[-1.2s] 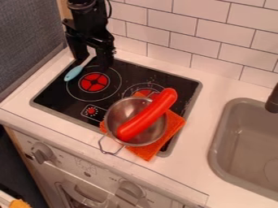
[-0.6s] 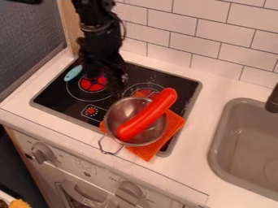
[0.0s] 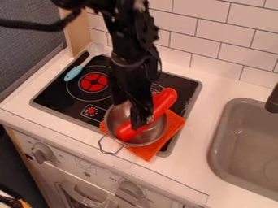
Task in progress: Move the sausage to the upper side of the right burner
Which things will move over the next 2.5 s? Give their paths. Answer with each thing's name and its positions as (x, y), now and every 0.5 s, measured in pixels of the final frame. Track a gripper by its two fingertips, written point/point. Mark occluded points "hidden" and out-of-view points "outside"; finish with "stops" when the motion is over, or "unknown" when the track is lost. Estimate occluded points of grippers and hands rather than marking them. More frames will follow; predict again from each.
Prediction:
red sausage: (148, 115) (148, 115) (146, 112) (155, 98) (165, 84) (173, 73)
black robot gripper: (119, 105)/(137, 128) (120, 121)/(134, 138) (120, 125)/(132, 139) (131, 109)/(146, 120) (143, 92)/(160, 102) (152, 79)/(171, 87)

